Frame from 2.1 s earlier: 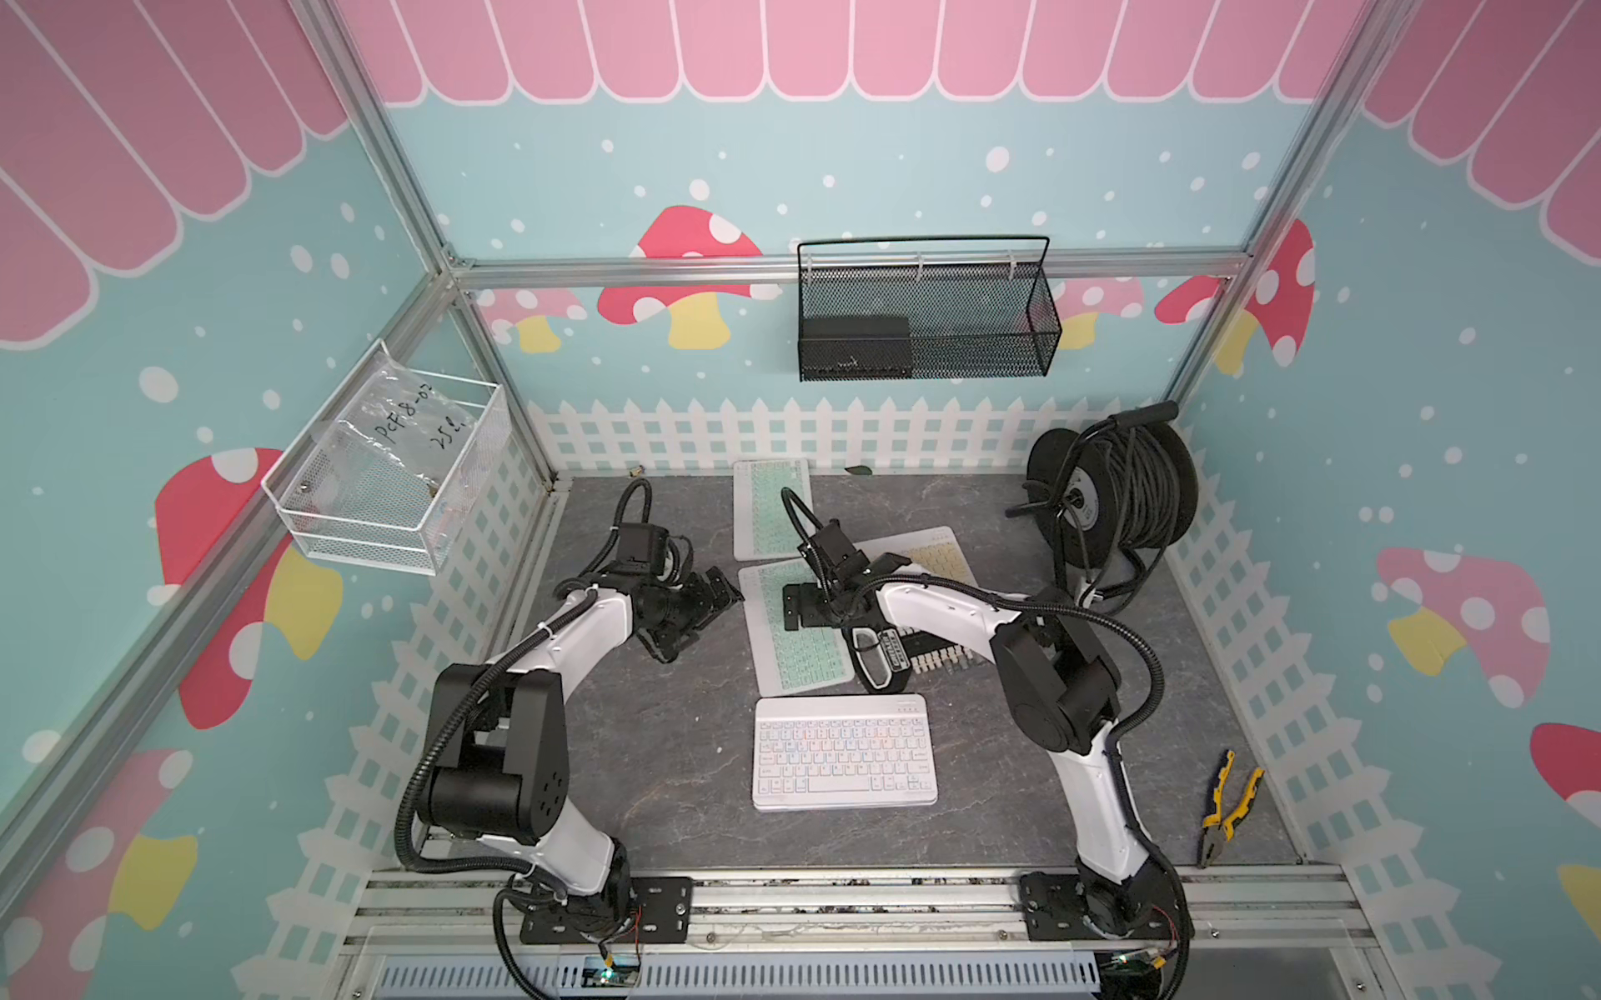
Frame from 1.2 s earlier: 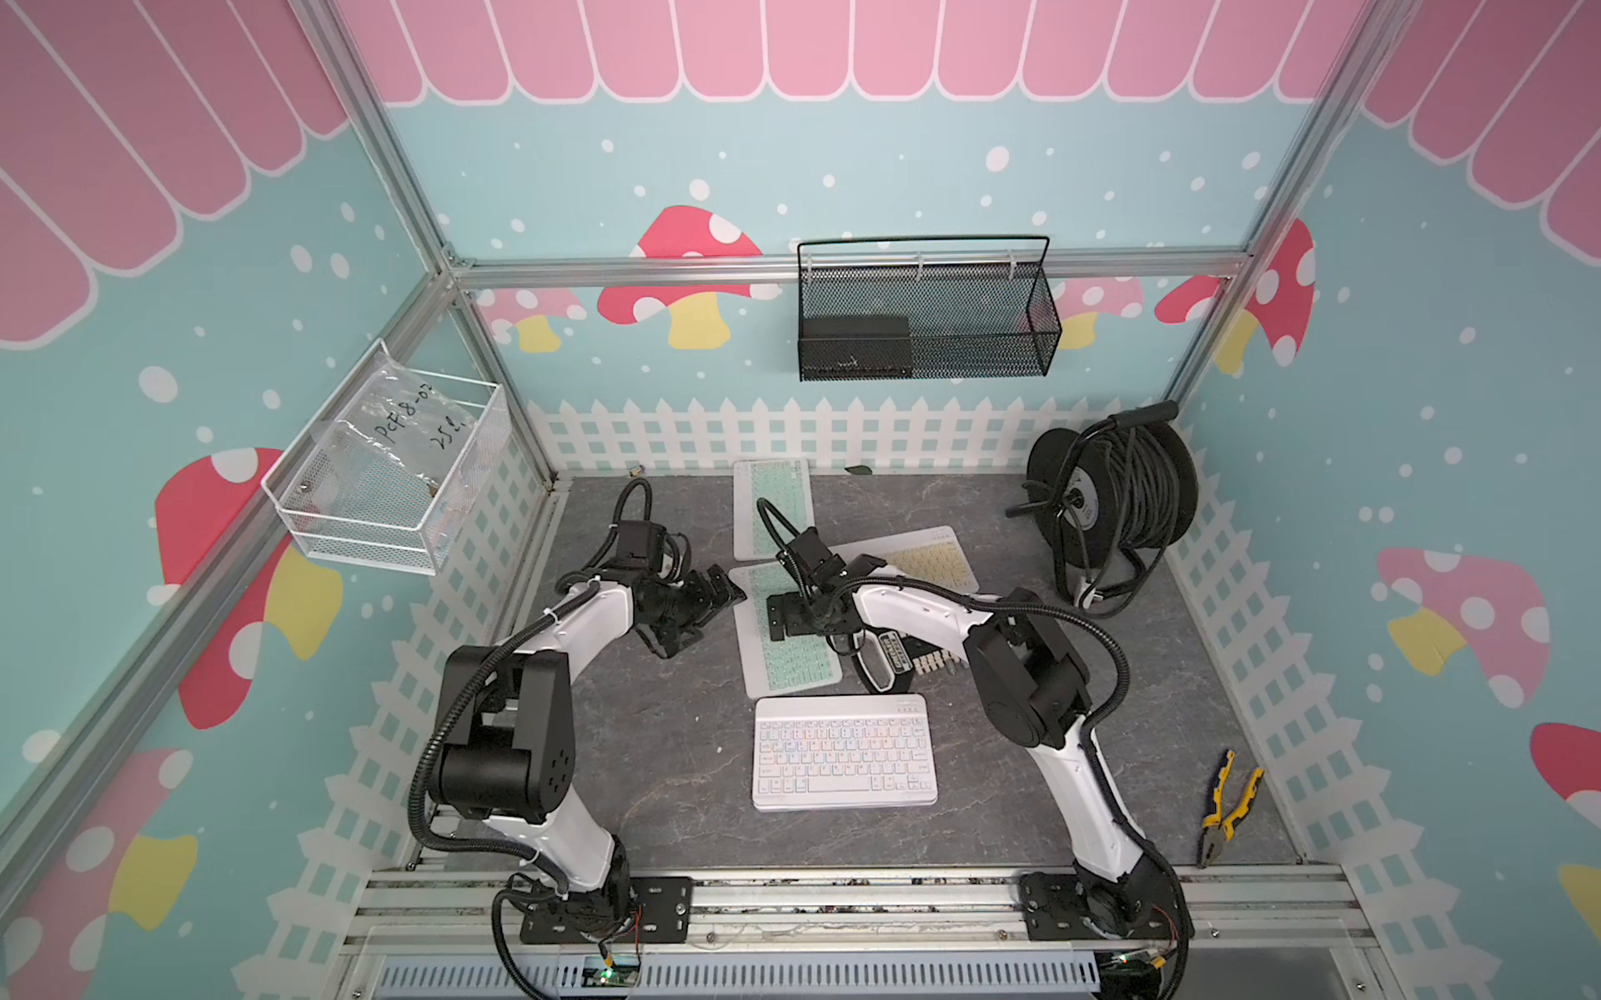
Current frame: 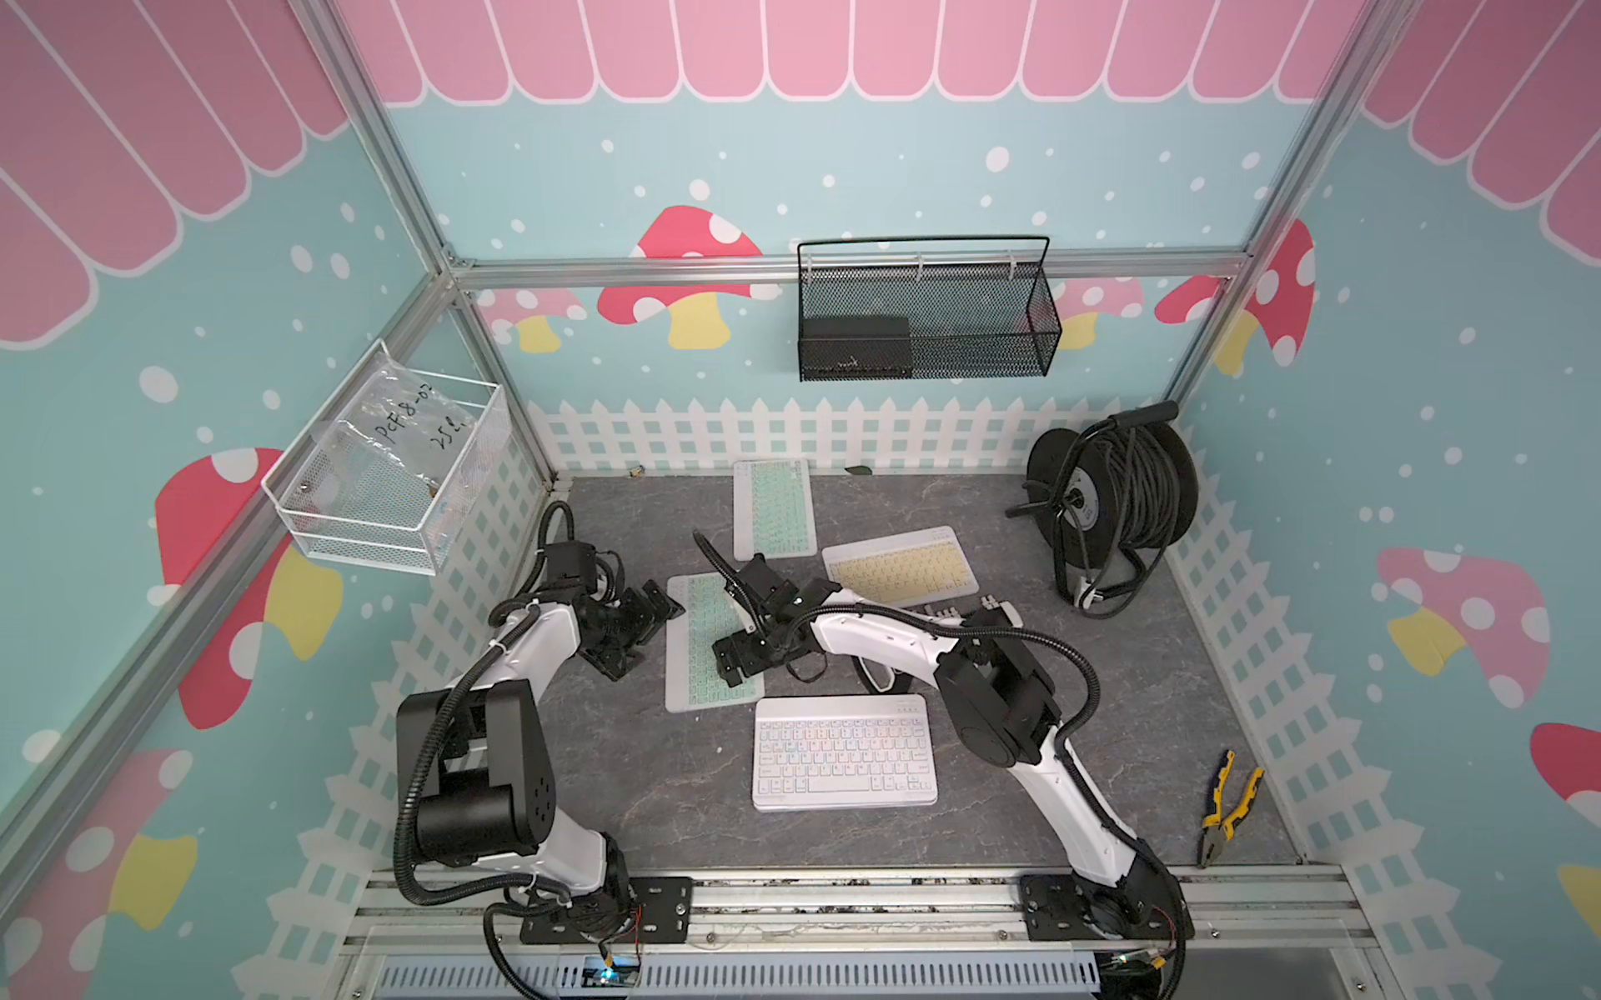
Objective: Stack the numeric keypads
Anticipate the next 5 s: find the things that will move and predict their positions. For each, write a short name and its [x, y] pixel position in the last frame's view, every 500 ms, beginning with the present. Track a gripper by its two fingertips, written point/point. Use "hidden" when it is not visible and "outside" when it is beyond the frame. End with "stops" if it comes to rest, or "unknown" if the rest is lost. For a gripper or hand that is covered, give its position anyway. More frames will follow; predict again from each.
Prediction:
mint green keyboard: [713, 640] [693, 642] [679, 639] [670, 637] [670, 637] [670, 637] [674, 639] [689, 649] [704, 659] stops
robot's left gripper: [643, 654]/[682, 610] [625, 690]/[664, 640] [603, 703]/[637, 646] [611, 709]/[638, 651] [610, 717]/[634, 656] [590, 606]/[621, 556] [633, 580]/[664, 539] [702, 567]/[738, 538] [696, 567]/[731, 534] [635, 652]/[678, 609] [632, 724]/[673, 674]
robot's right gripper: [721, 672]/[771, 650] [687, 712]/[735, 680] [654, 695]/[698, 655] [693, 592]/[736, 558] [701, 572]/[736, 542] [702, 592]/[735, 564] [743, 594]/[784, 564] [808, 554]/[858, 534] [787, 575]/[836, 556] [738, 619]/[784, 597] [728, 630]/[773, 607]

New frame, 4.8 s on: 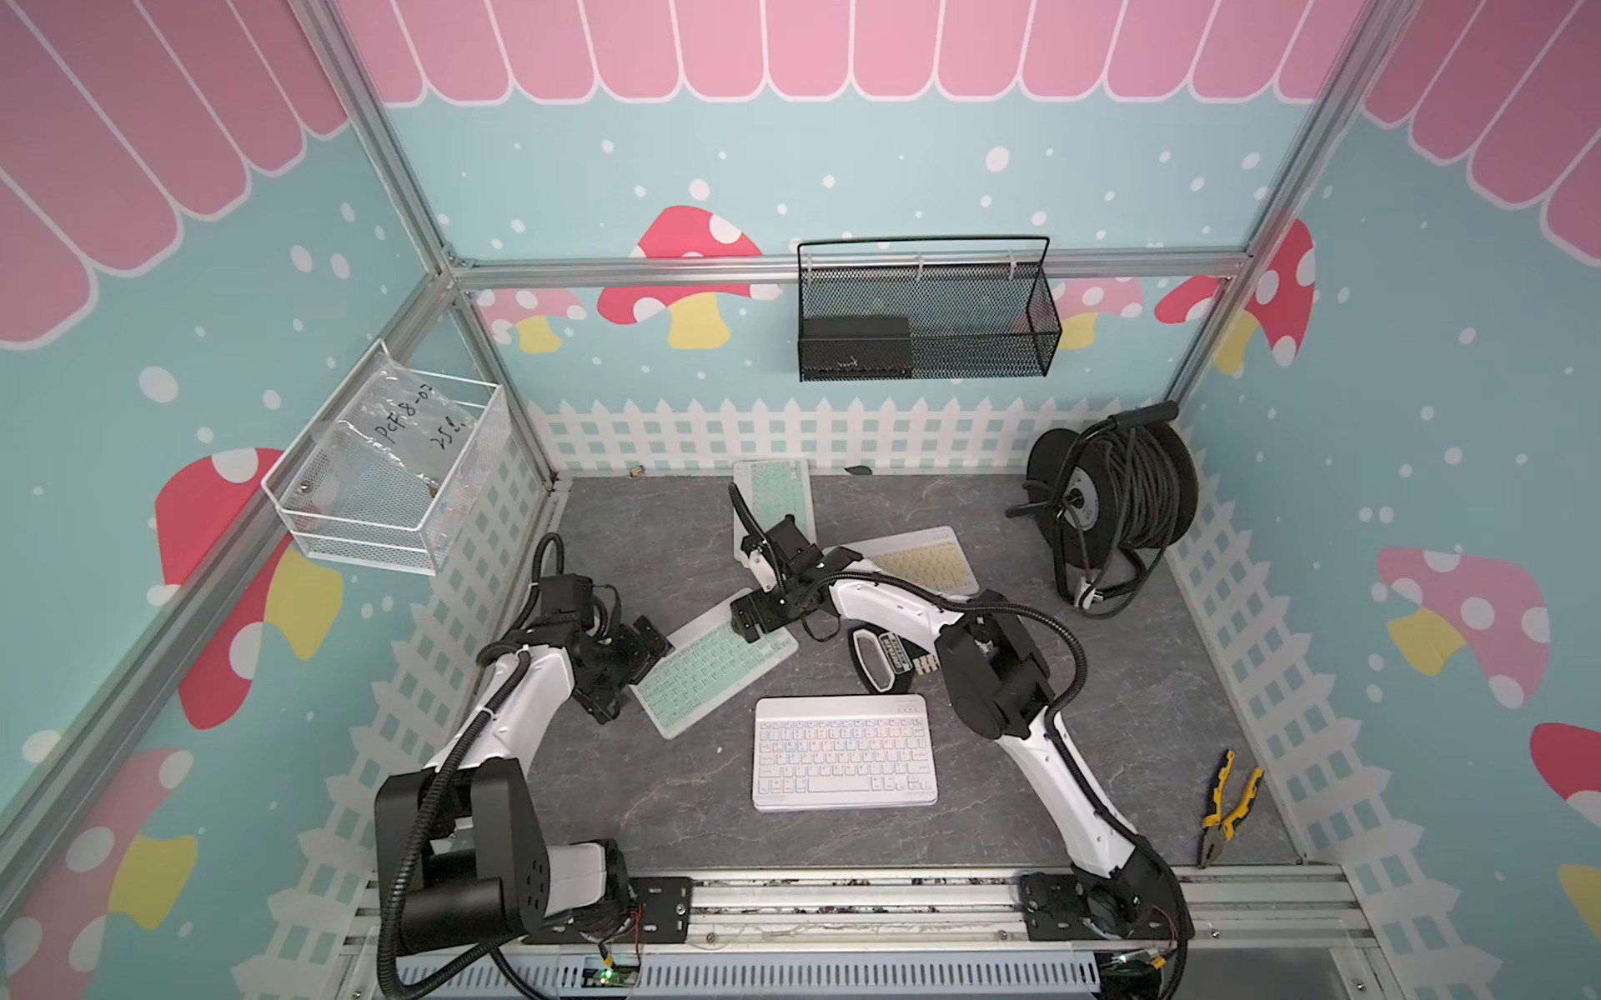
mint green keyboard: [710, 662] [713, 665] [708, 667] [719, 641] [731, 615] [741, 578] [753, 554] [756, 554] [745, 561] [735, 567] [728, 567]
robot's left gripper: [629, 696]/[671, 649] [631, 726]/[671, 676] [643, 719]/[683, 671] [659, 700]/[696, 651] [659, 647]/[690, 601] [675, 569]/[692, 530] [735, 568]/[729, 528] [727, 543]/[737, 505] [707, 573]/[734, 550] [700, 576]/[707, 572] [697, 571]/[700, 569]
robot's right gripper: [734, 626]/[780, 604] [725, 638]/[770, 613] [722, 649]/[766, 620] [730, 637]/[773, 609] [746, 625]/[786, 606] [742, 615]/[778, 602] [741, 641]/[775, 631] [742, 644]/[775, 634] [747, 644]/[780, 635] [758, 644]/[792, 636] [771, 616]/[810, 613]

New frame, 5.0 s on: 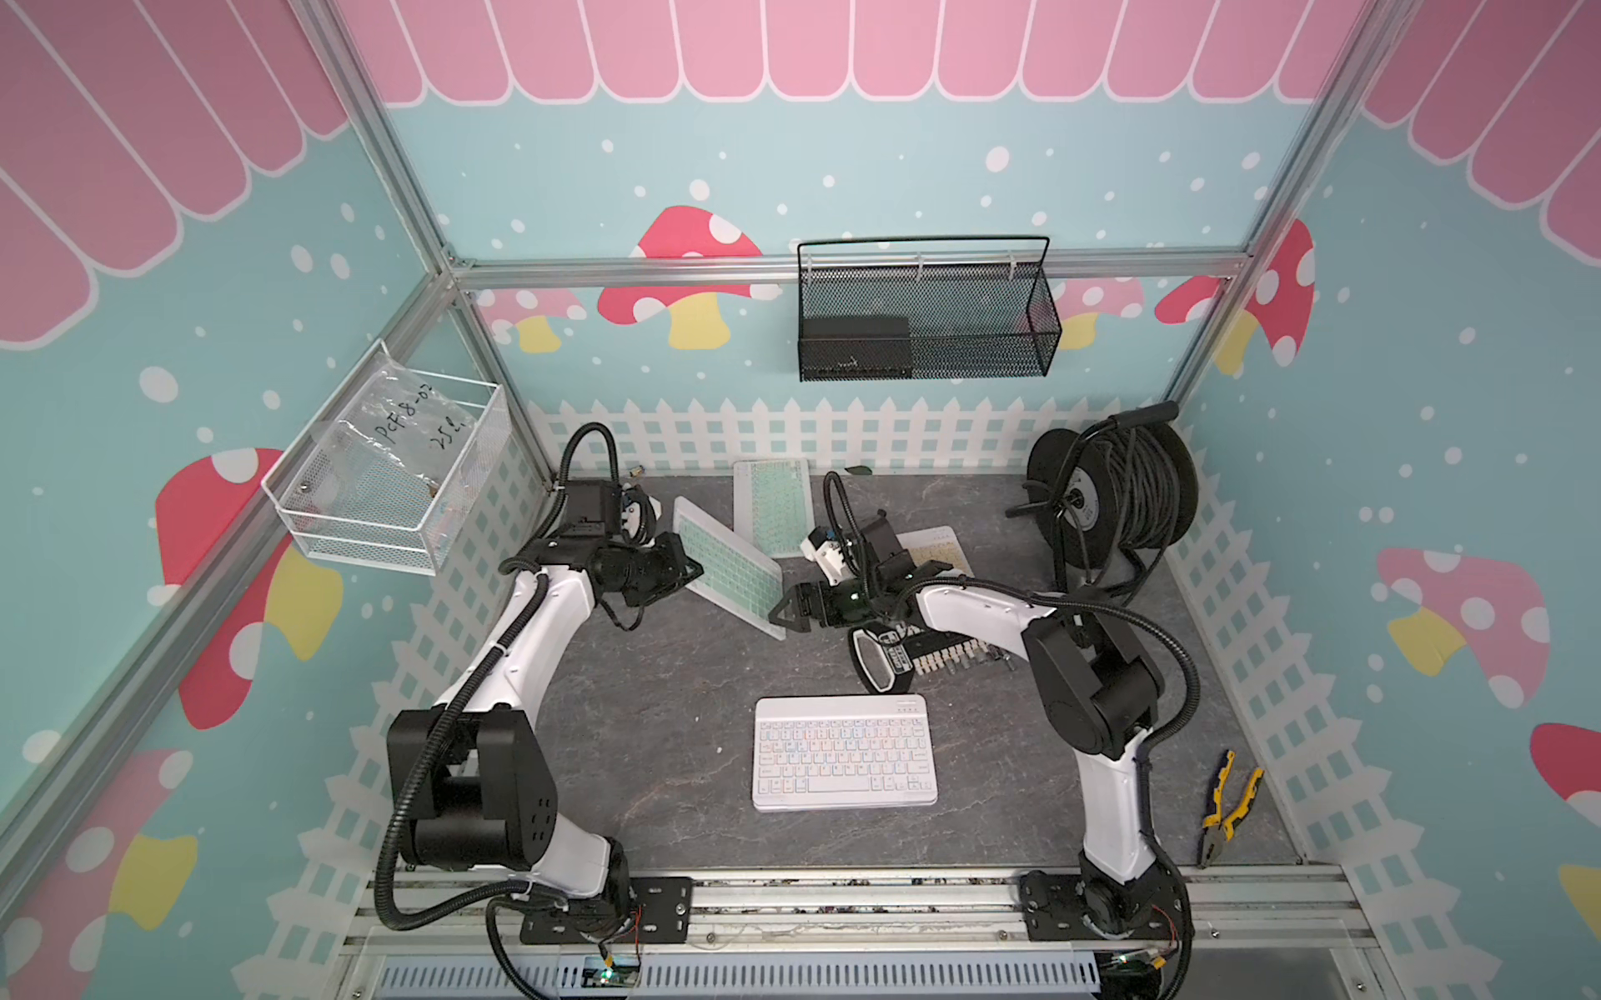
mint green keyboard: [728, 567] [745, 532] [792, 622] [824, 687] [840, 718] [845, 720] [850, 727] [844, 738] [845, 747] stops
robot's left gripper: [697, 571]/[700, 569] [702, 548]/[703, 546] [742, 625]/[743, 623] [790, 736]/[792, 735] [798, 736]/[799, 735] [804, 743]/[806, 742] [805, 752]/[806, 751] [793, 763]/[801, 757] [770, 786]/[804, 765] [751, 795]/[801, 768] [740, 780]/[795, 752]
robot's right gripper: [771, 616]/[810, 613] [826, 583]/[857, 598] [897, 599]/[924, 615] [919, 692]/[956, 708] [928, 726]/[965, 745] [922, 732]/[960, 752] [900, 731]/[940, 747] stops

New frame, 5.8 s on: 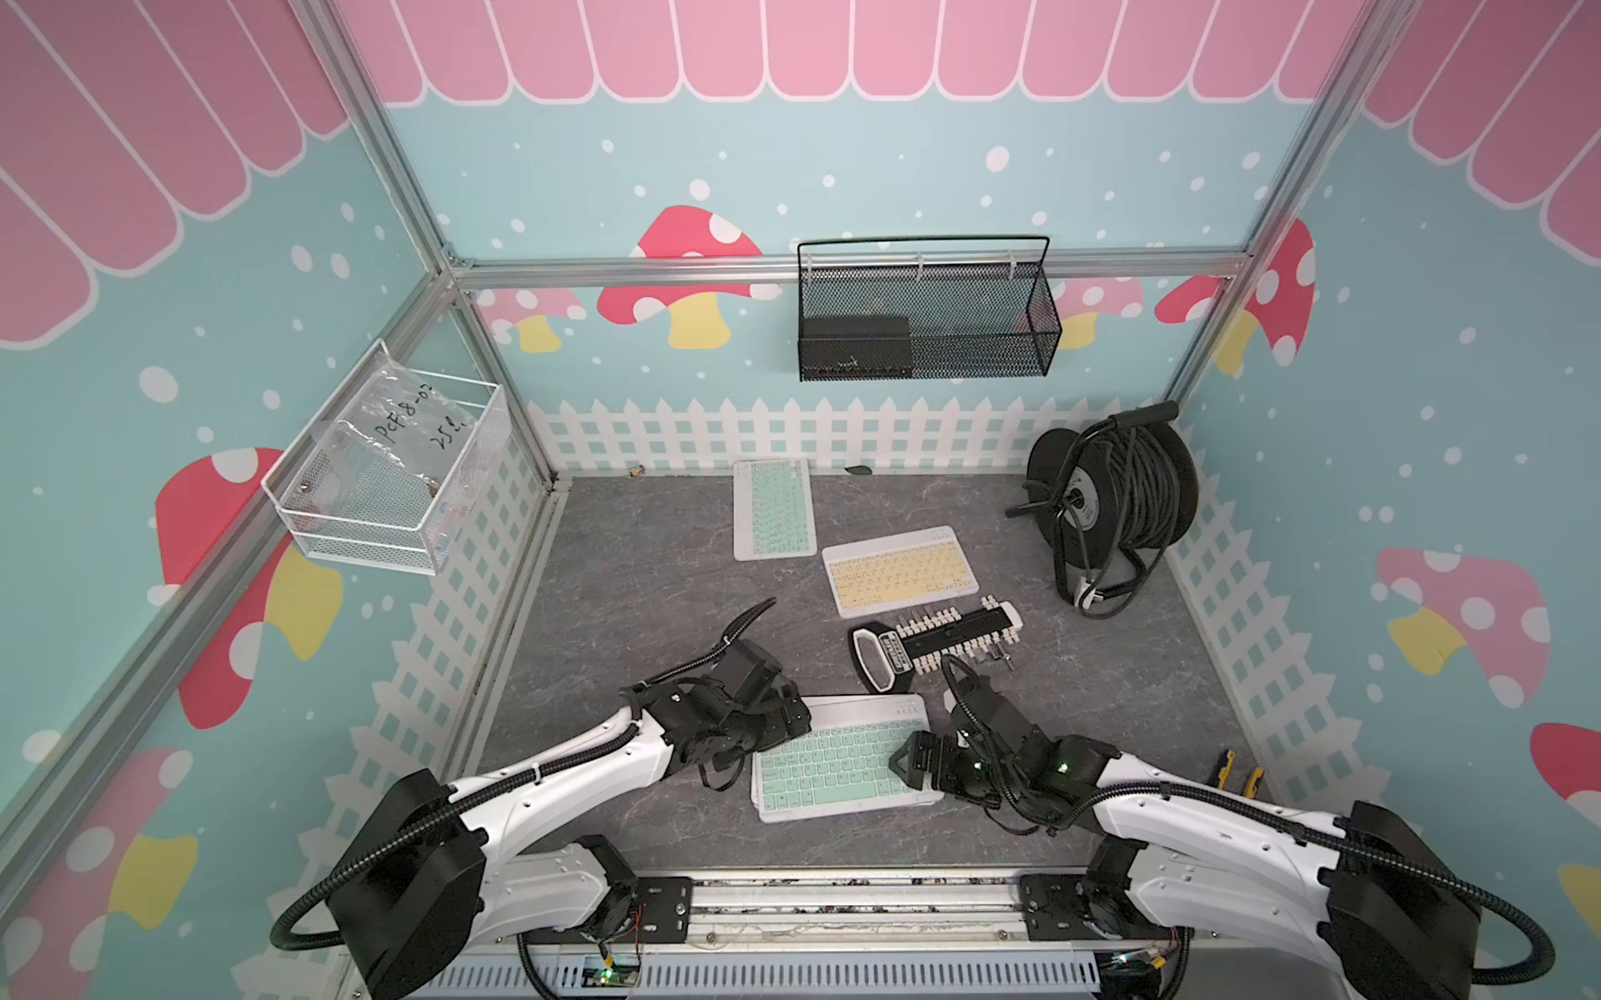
robot's left gripper: [750, 740]/[808, 715] [761, 728]/[818, 705] [754, 727]/[813, 706] [752, 718]/[812, 700] [755, 720]/[815, 702] [762, 712]/[821, 694] [760, 705]/[819, 687] [730, 726]/[791, 707] [746, 739]/[806, 721] stops

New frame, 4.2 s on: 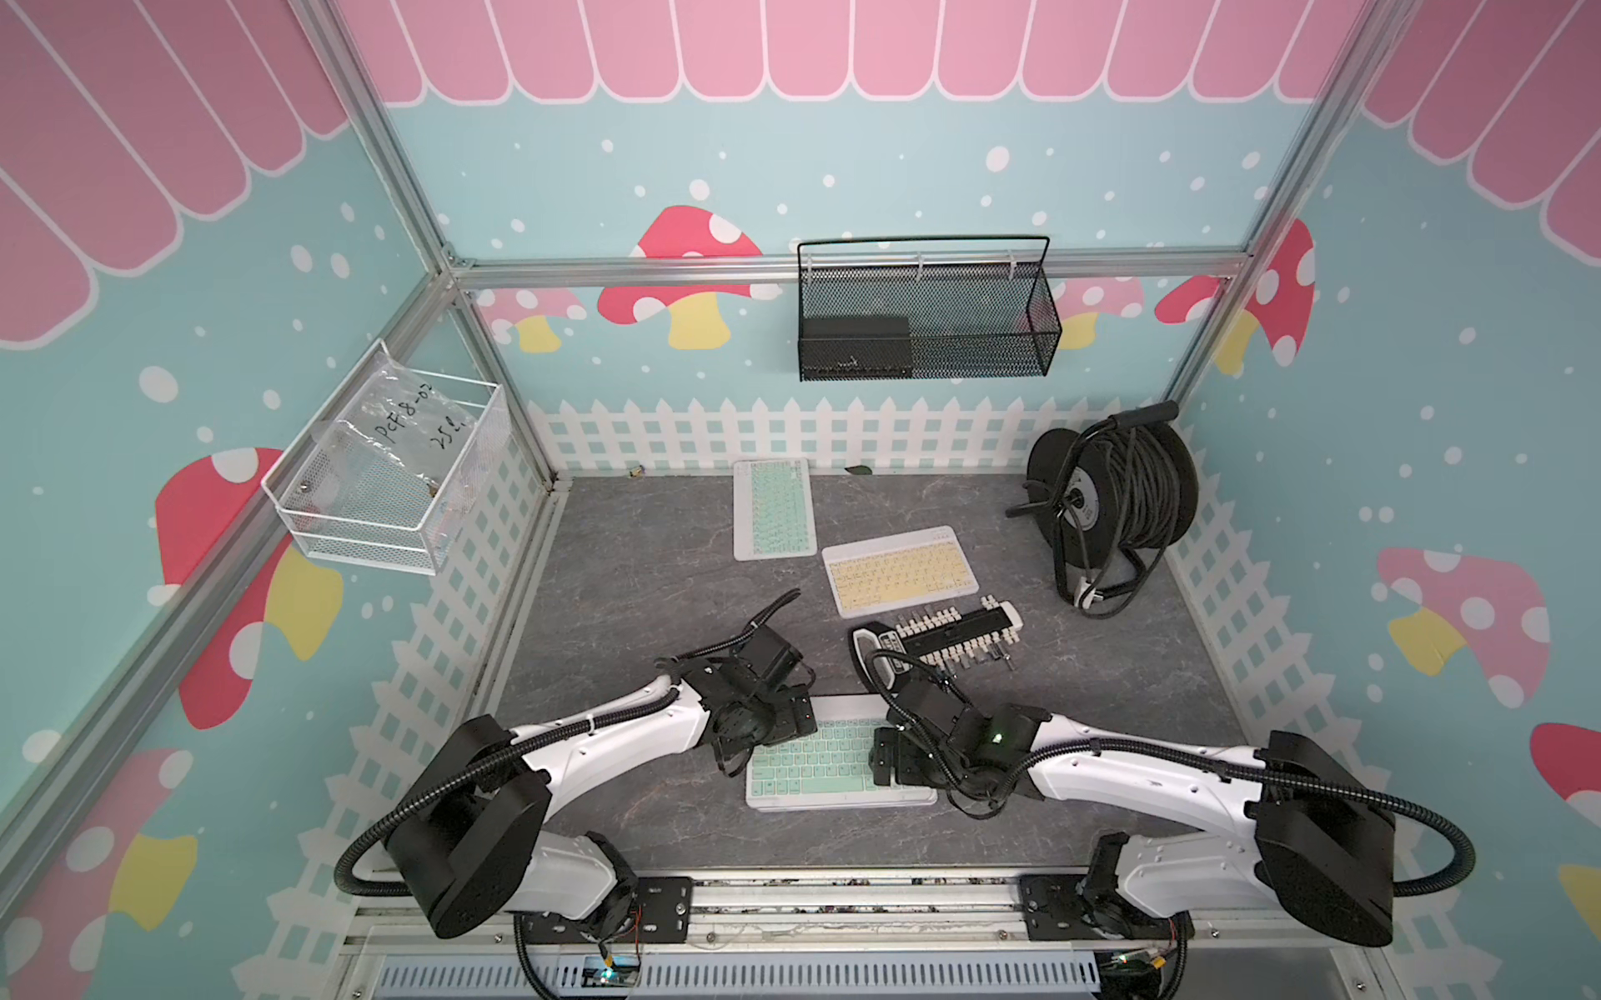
robot's left gripper: [748, 739]/[809, 720] [755, 731]/[815, 712] [751, 728]/[811, 707] [729, 701]/[787, 675] [745, 629]/[797, 606] [790, 582]/[835, 559] [834, 576]/[877, 552] [824, 578]/[867, 552] [830, 572]/[874, 547] [836, 576]/[877, 548] [845, 555]/[871, 518]
robot's right gripper: [871, 760]/[934, 764] [869, 759]/[931, 762] [875, 741]/[937, 747] [891, 684]/[952, 693] [874, 569]/[931, 575] [915, 531]/[967, 537] [934, 535]/[983, 539] [927, 536]/[975, 540] [915, 555]/[963, 556] stops

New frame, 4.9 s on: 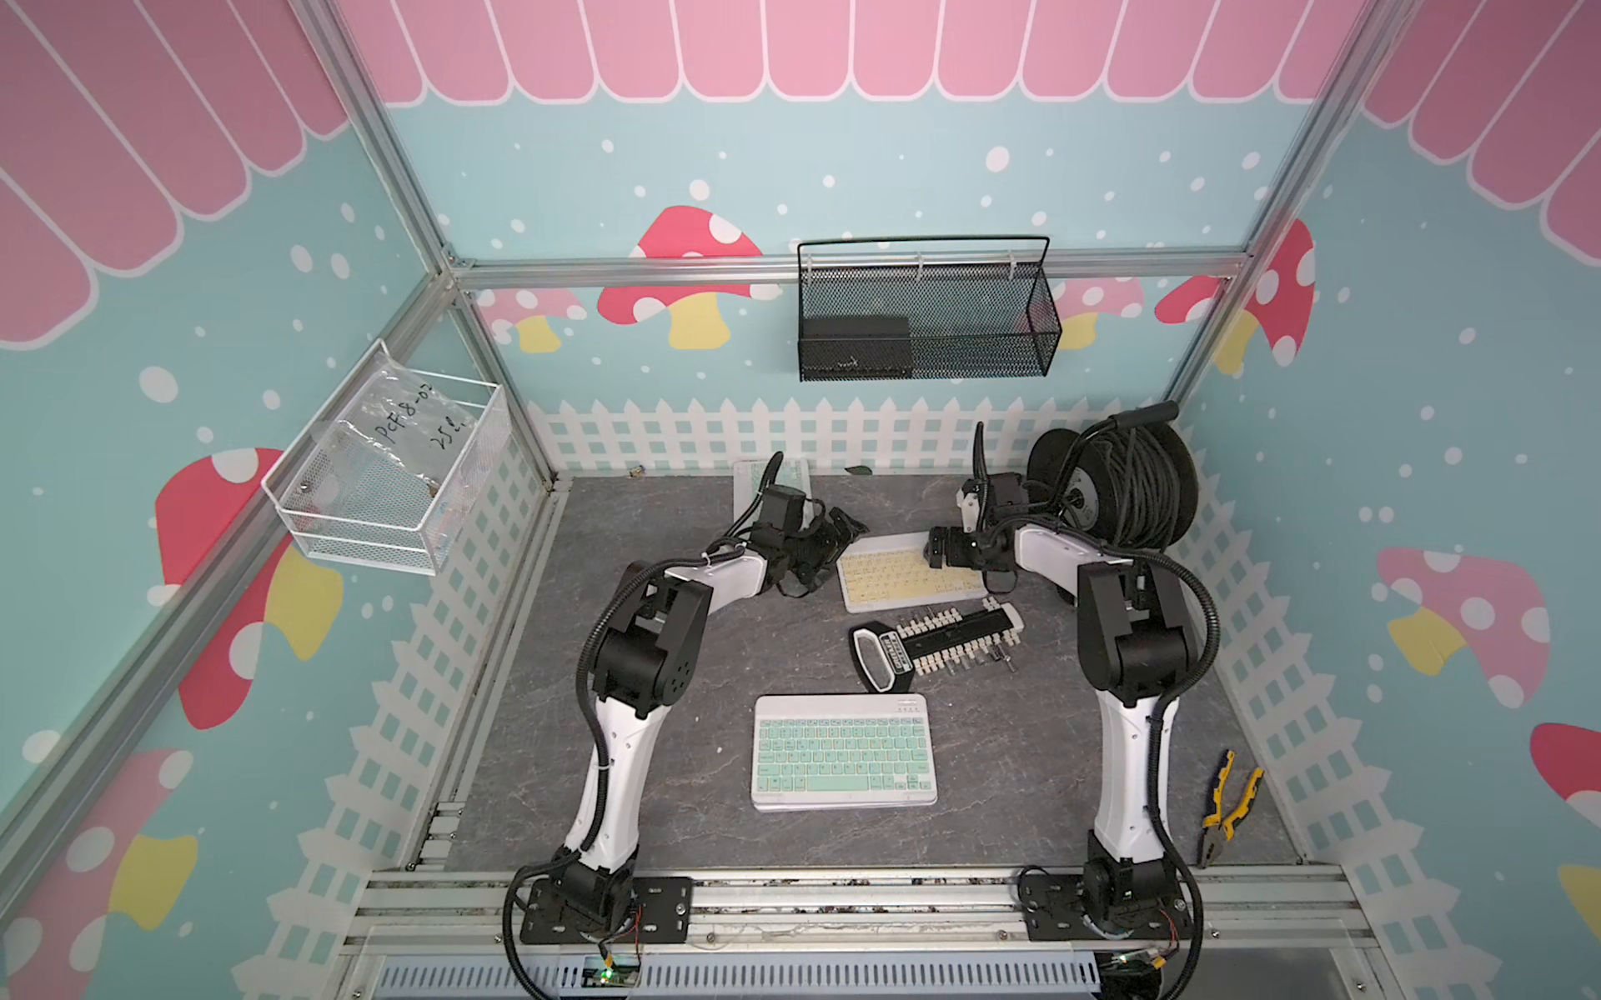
yellow keyboard: [908, 570] [843, 565] [827, 560] [821, 558] [821, 557] [821, 557] [818, 551] [818, 550] [816, 537] [819, 542] [830, 602]
robot's left gripper: [843, 566]/[872, 529] [912, 518]/[923, 482] [821, 522]/[838, 483] [746, 558]/[781, 526] [738, 575]/[770, 544] [750, 563]/[776, 534] [758, 568]/[776, 546] [763, 577]/[768, 570] [768, 539]/[769, 537] [764, 534]/[765, 533] [760, 611]/[761, 610]
robot's right gripper: [921, 553]/[969, 557] [870, 575]/[909, 580] [878, 570]/[918, 579] [882, 562]/[924, 576] [867, 533]/[910, 547] [853, 534]/[895, 549] [846, 531]/[888, 547] [843, 533]/[885, 548] [845, 538]/[887, 555] [878, 498]/[920, 519] [901, 559]/[948, 580]

